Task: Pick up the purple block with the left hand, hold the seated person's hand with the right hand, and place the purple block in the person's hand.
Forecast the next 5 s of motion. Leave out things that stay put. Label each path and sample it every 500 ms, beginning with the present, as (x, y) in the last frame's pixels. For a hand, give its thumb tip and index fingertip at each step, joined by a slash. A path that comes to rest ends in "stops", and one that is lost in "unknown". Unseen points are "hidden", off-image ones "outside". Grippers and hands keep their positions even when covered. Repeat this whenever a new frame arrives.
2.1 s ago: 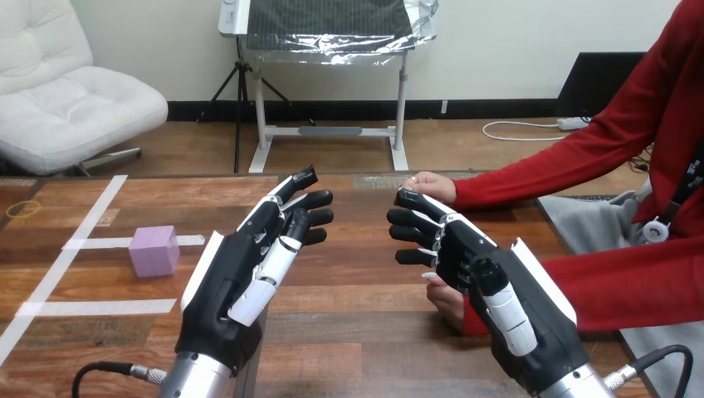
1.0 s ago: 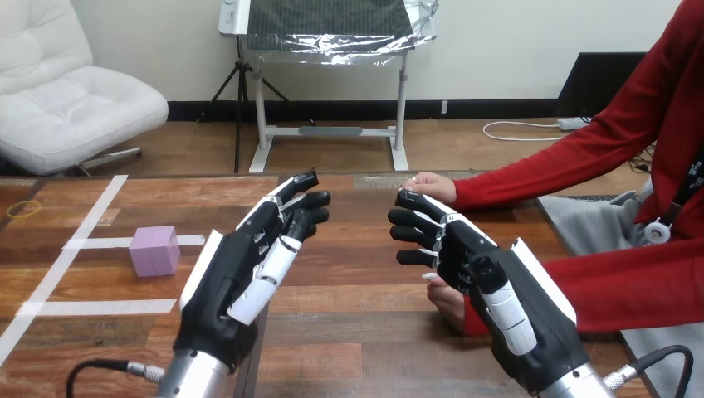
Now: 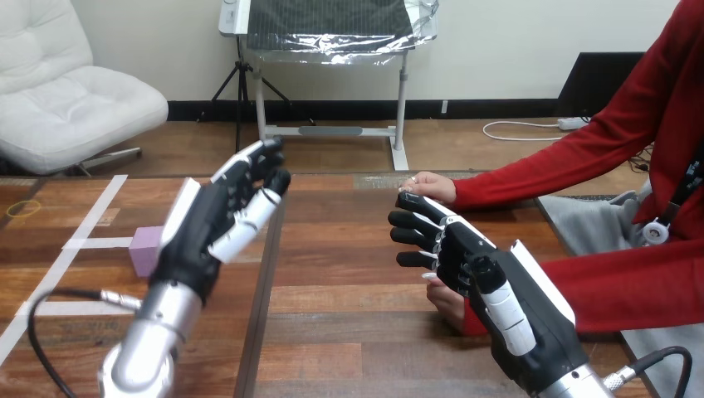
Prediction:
left robot hand: (284, 174)/(279, 142) (274, 168)/(259, 136) (265, 163)/(238, 130) (261, 174)/(230, 138) (255, 189)/(222, 149) (239, 199)/(205, 157) (223, 207)/(187, 164) (209, 207)/(166, 170) (199, 209)/(153, 176) (199, 212)/(152, 181) (205, 220)/(156, 188)

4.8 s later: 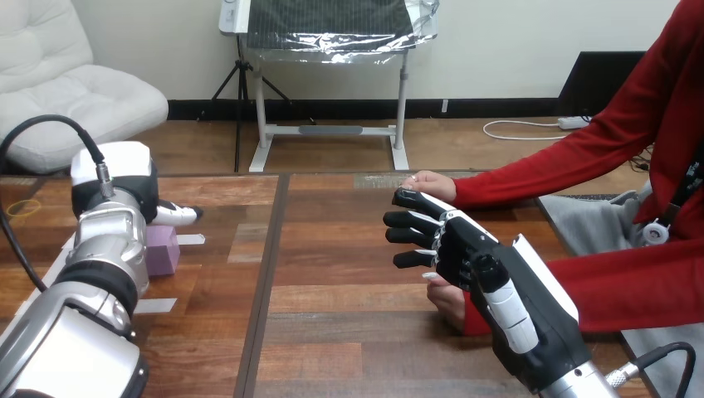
purple block: (154, 251) (154, 251) (154, 251) (154, 251) (154, 251) (154, 251) (155, 252) (160, 257) (163, 259) stops
left robot hand: (201, 214)/(153, 183) (210, 227)/(160, 196) (215, 237)/(165, 205) (215, 242)/(165, 210) (215, 246)/(165, 214) (215, 252)/(167, 219) (220, 253)/(172, 223) (224, 242)/(177, 219) (225, 239)/(179, 217) stops

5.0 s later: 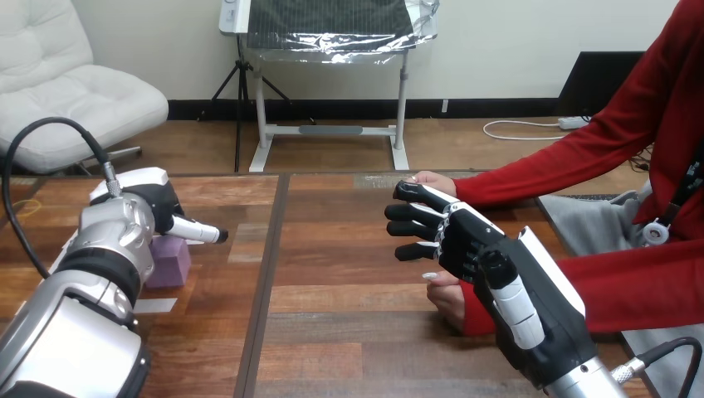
left robot hand: (227, 236)/(183, 217) (230, 229)/(191, 212) (234, 220)/(197, 202) (240, 207)/(200, 186) (240, 199)/(198, 174) (236, 195)/(192, 162) (237, 195)/(189, 160) (233, 204)/(185, 168) (229, 220)/(180, 180) (216, 249)/(174, 204) (212, 263)/(172, 219)

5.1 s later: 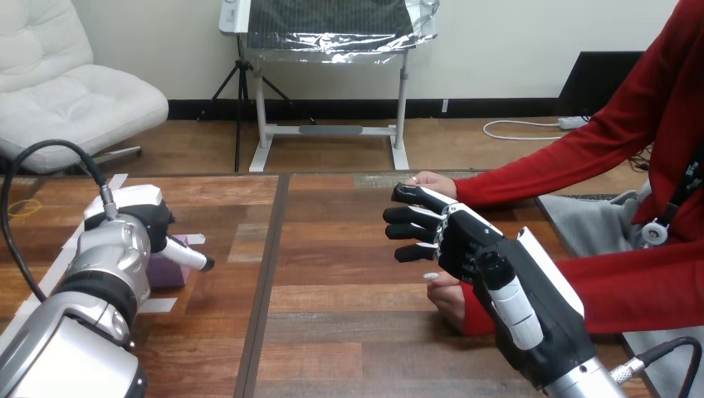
purple block: (168, 261) (168, 261) (168, 261) (170, 262) (173, 266) (174, 269) (179, 274) (182, 274) (184, 268) stops
left robot hand: (211, 265)/(172, 221) (209, 269)/(171, 225) (208, 278)/(171, 233) (203, 281)/(173, 237) (193, 285)/(175, 240) (180, 287)/(174, 242) (184, 300)/(173, 245) (188, 301)/(174, 244) (190, 296)/(173, 240) stops

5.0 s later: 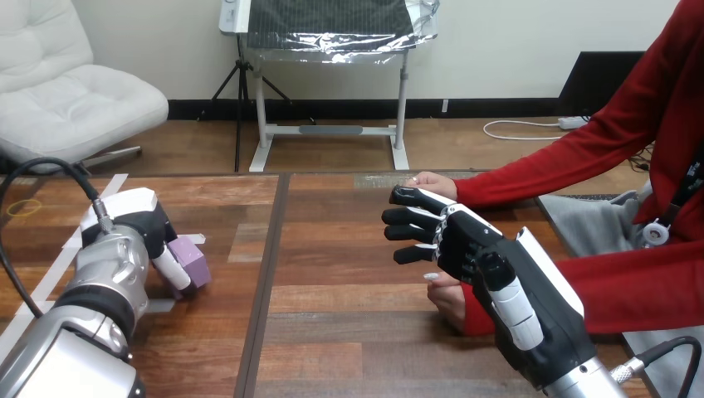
purple block: (184, 264) (184, 264) (193, 248) (206, 230) (218, 215) (227, 202) (236, 196) (245, 216) (254, 220) (259, 206) (262, 191)
left robot hand: (190, 291)/(173, 236) (190, 291)/(173, 236) (203, 274)/(178, 225) (221, 251)/(189, 210) (237, 230)/(201, 195) (246, 217)/(208, 183) (256, 211)/(215, 178) (264, 230)/(224, 197) (273, 236)/(233, 202) (277, 222)/(237, 188) (280, 209)/(238, 172)
right robot hand: (489, 256)/(391, 195) (489, 256)/(391, 195) (489, 256)/(391, 195) (488, 252)/(393, 195) (482, 250)/(398, 197) (468, 255)/(402, 203) (459, 259)/(409, 208) (465, 256)/(431, 210) (476, 239)/(454, 184) (483, 211)/(473, 143) (487, 199)/(488, 116)

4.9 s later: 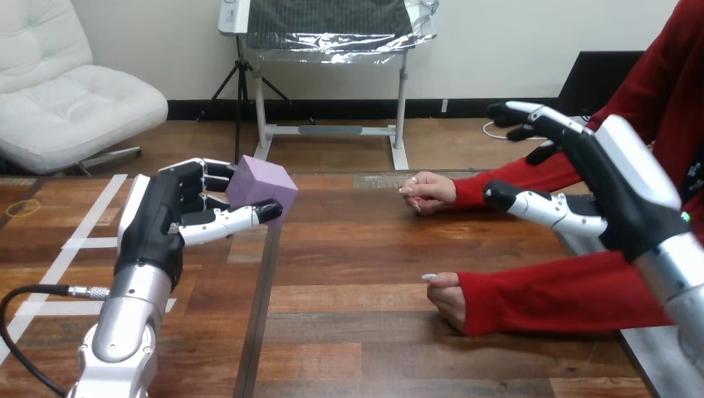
right robot hand: (486, 192)/(487, 110) (491, 228)/(492, 139) (493, 267)/(492, 181) (496, 280)/(492, 201) (505, 286)/(498, 212) (519, 292)/(506, 213) (527, 311)/(504, 228) (534, 335)/(501, 254) (518, 353)/(489, 269) (510, 354)/(484, 271) (505, 350)/(482, 270)

